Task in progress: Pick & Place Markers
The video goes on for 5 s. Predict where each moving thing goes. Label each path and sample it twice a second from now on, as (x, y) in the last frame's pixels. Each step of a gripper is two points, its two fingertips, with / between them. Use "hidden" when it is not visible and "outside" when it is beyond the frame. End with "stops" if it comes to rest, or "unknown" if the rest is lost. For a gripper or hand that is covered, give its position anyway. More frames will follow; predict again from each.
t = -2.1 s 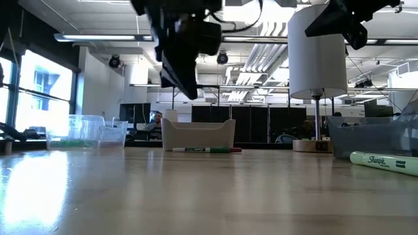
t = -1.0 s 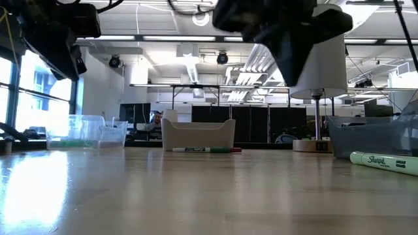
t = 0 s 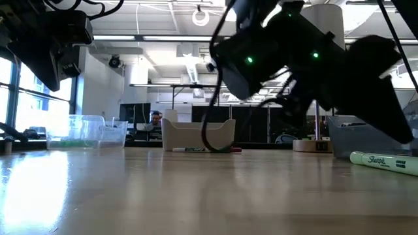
light green Sharpie highlighter: (389, 163) (325, 162) (260, 162) (195, 162) (140, 161) (87, 159) (49, 158) (30, 157) (27, 157) (51, 140) (100, 98)
robot's left gripper: (55, 88)/(55, 88) (55, 88)/(55, 88) (59, 85)/(59, 85) (58, 87)/(58, 87) (63, 85)/(63, 85) (115, 74)/(117, 62) (93, 105)/(106, 101) (50, 133)/(71, 132) (22, 159)/(46, 162) (27, 175)/(35, 177) (108, 105)/(114, 103)
robot's right gripper: (410, 139)/(410, 139) (383, 170)/(383, 170) (283, 87)/(283, 87) (194, 65)/(207, 75) (204, 89)/(218, 97) (219, 103)/(220, 103) (228, 108)/(228, 108) (235, 109)/(235, 109) (232, 107)/(232, 107) (234, 106)/(234, 106) (254, 114)/(254, 114)

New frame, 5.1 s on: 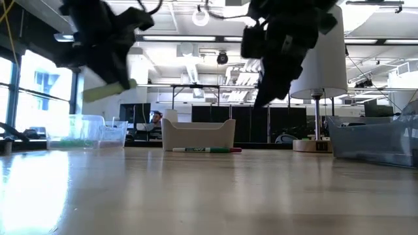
light green Sharpie highlighter: (110, 90) (121, 95) (94, 115) (84, 134) (80, 141) stops
green Expo marker: (202, 150) (202, 150) (202, 150) (202, 150) (202, 150) (202, 150) (202, 150) (202, 150) (202, 150) (202, 150) (197, 163)
robot's left gripper: (120, 93)/(125, 91) (127, 96)/(130, 95) (102, 114)/(105, 114) (101, 113)/(113, 112) (132, 82)/(133, 82) (142, 87)/(142, 87) (116, 111)/(116, 111) (82, 100)/(82, 100) (72, 76)/(72, 76) (66, 78)/(66, 78) (71, 77)/(71, 77)
robot's right gripper: (254, 107)/(254, 107) (244, 84)/(244, 84) (237, 85)/(237, 85) (236, 86)/(236, 86) (236, 86)/(236, 86) (236, 83)/(236, 83) (234, 95)/(234, 95) (196, 126)/(196, 126) (194, 136)/(194, 136) (199, 148)/(199, 148) (193, 138)/(193, 138)

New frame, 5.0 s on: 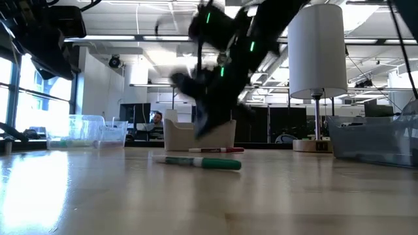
green Expo marker: (197, 163) (69, 174) hidden hidden hidden hidden hidden hidden hidden hidden hidden
robot's left gripper: (71, 77)/(71, 77) (60, 91)/(60, 91) (15, 96)/(15, 96) outside outside outside outside outside (22, 135)/(22, 135) (151, 90)/(151, 90) (162, 65)/(162, 65)
robot's right gripper: (193, 138)/(193, 138) (240, 79)/(240, 79) (283, 87)/(283, 87) (291, 81)/(291, 81) (292, 82)/(292, 82) (291, 81)/(291, 81) (291, 81)/(291, 81) (290, 81)/(290, 81) (293, 75)/(293, 75) (275, 59)/(275, 59) (232, 44)/(241, 51)

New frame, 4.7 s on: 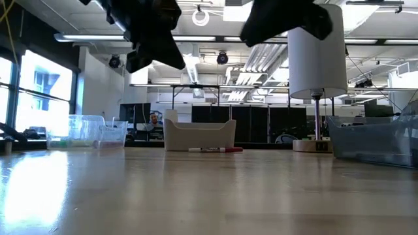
robot's left gripper: (181, 68)/(181, 68) (113, 66)/(113, 66) outside outside outside outside outside (112, 25)/(112, 23) outside outside (172, 8)/(172, 7)
robot's right gripper: (245, 43)/(249, 47) (244, 54)/(250, 58) (254, 57)/(255, 58) (253, 56)/(253, 56) (253, 55)/(253, 55) (252, 54)/(252, 54) (255, 55)/(256, 55) outside/(210, 4) outside outside outside/(185, 12)

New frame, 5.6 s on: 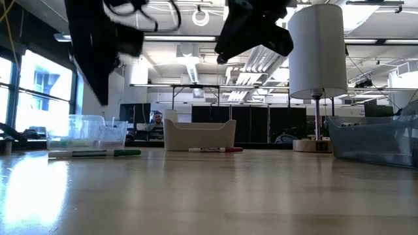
green Expo marker: (95, 153) (95, 153) (95, 153) (129, 123) (191, 52) (220, 11) (224, 4) (227, 3) (224, 1) (221, 1) (239, 12)
robot's left gripper: (105, 102)/(105, 101) (93, 146)/(94, 149) (84, 167)/(84, 167) (123, 135)/(123, 135) (196, 56)/(197, 54) (221, 8)/(222, 5) outside (228, 5)/(229, 2) outside outside (229, 2)/outside
robot's right gripper: (218, 52)/(222, 57) (218, 52)/(220, 55) (215, 47)/(217, 49) (227, 50)/(229, 52) (251, 24)/(256, 30) outside outside outside outside outside outside

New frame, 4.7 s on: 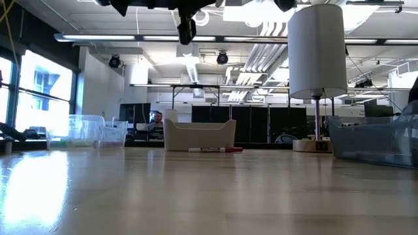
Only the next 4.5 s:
green Expo marker: (221, 1) (250, 20) (333, 49) (398, 89) hidden hidden hidden hidden hidden hidden
robot's left gripper: outside (219, 13)/outside (197, 43)/(196, 24) (195, 51)/(195, 33) (200, 64)/(203, 52) (207, 100)/(212, 96) (211, 126)/(217, 124) (212, 137)/(212, 137) (209, 146)/(209, 146) (207, 144)/(207, 144)
robot's right gripper: outside (239, 12)/(241, 15) (329, 60)/(332, 61) (374, 94)/(377, 94) (371, 112)/(376, 112) (347, 87)/(355, 89) (339, 83)/(346, 85) (337, 82)/(344, 84) (333, 80)/(339, 83) (333, 80)/(339, 83)

